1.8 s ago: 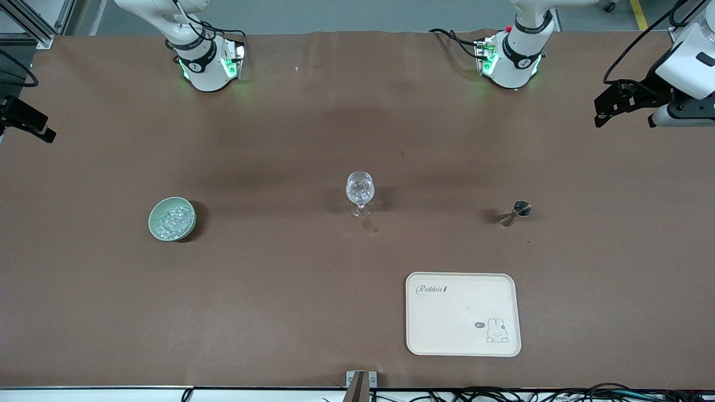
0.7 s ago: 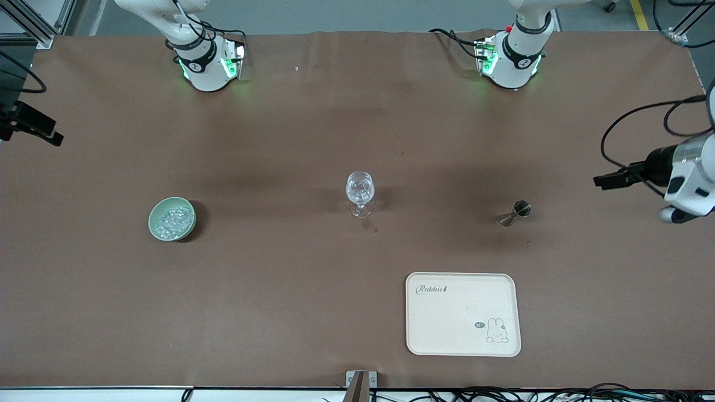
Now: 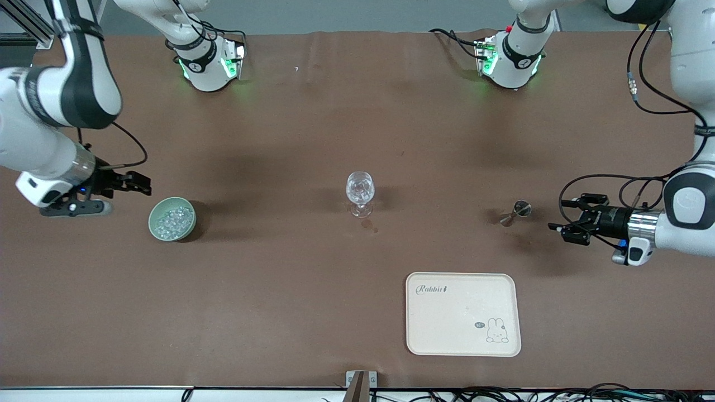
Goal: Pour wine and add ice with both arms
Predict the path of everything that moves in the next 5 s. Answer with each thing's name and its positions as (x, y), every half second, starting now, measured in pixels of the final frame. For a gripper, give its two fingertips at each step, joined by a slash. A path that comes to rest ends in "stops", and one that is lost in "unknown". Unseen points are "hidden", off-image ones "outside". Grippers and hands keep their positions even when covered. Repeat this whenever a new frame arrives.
metal jigger: (515, 213) (515, 213) (515, 213) (515, 213) (514, 213) (510, 213) (497, 213) (461, 208) (420, 196) (382, 182) (371, 180)
robot's left gripper: (550, 225)/(561, 203) (524, 232)/(530, 211) (516, 229)/(521, 210) (510, 225)/(515, 208) (508, 221)/(512, 209) (506, 218)/(508, 212) (492, 217)/(494, 211) (455, 213)/(458, 207) (418, 203)/(421, 196) (389, 194)/(392, 187) (382, 191)/(385, 184)
robot's right gripper: (113, 194)/(148, 192) (142, 215)/(173, 209) (158, 218)/(181, 211) (165, 216)/(181, 212) (167, 217)/(180, 214) (169, 217)/(180, 214) (169, 217)/(178, 214) (135, 218)/(145, 217) (63, 191)/(75, 192) (22, 148)/(36, 150) (28, 153)/(41, 155)

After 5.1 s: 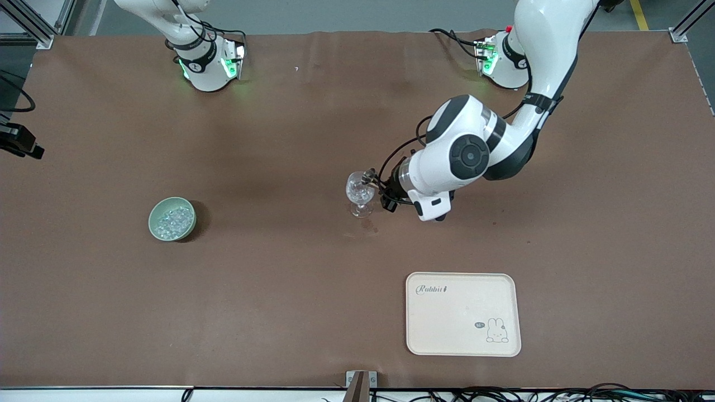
metal jigger: (370, 180) (368, 181) (368, 181) (370, 184) (391, 210) (438, 255) (483, 297) (487, 300) stops
robot's left gripper: (382, 192)/(385, 185) (382, 195)/(385, 188) (382, 196)/(385, 189) (382, 195)/(384, 188) (406, 221)/(407, 213) (466, 276)/(465, 268) (478, 305)/(476, 297) (481, 308)/(478, 301) (487, 313)/(479, 295) (529, 303)/(524, 271) (560, 270)/(577, 243)
robot's right gripper: (28, 153)/(41, 155) (28, 153)/(41, 155) (28, 153)/(41, 155) (28, 153)/(42, 155) (54, 145)/(67, 147) (186, 133)/(198, 136) (324, 150)/(335, 154) (352, 169)/(362, 172) (359, 172)/(368, 175) stops

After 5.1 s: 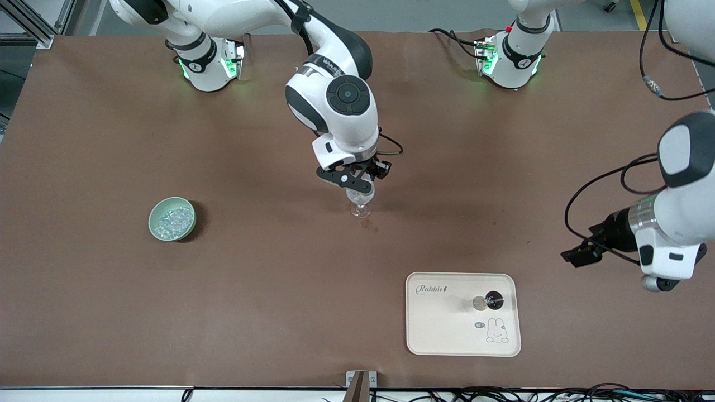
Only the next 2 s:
robot's left gripper: (564, 258)/(589, 234) (581, 220)/(622, 210) (603, 163)/(651, 160) (585, 129)/(632, 128) (589, 126)/(637, 125)
robot's right gripper: (356, 171)/(372, 176) (346, 173)/(375, 183) (224, 167)/(262, 186) (88, 150)/(134, 166) (20, 146)/(69, 153)

